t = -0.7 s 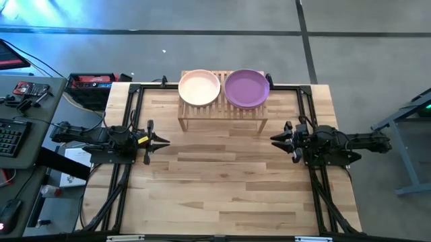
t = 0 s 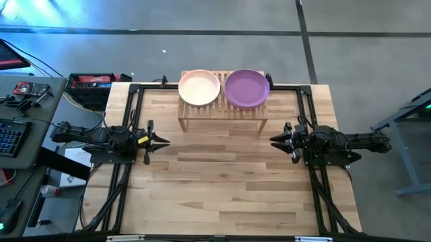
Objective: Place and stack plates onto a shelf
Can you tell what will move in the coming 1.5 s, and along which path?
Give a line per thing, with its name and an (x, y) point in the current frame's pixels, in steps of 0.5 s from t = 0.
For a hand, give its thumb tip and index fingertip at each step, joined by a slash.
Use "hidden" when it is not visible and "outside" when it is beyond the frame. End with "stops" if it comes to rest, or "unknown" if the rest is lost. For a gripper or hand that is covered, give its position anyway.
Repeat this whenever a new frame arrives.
human hand: outside outside (1, 210)/(17, 205) (0, 216)/(7, 209)

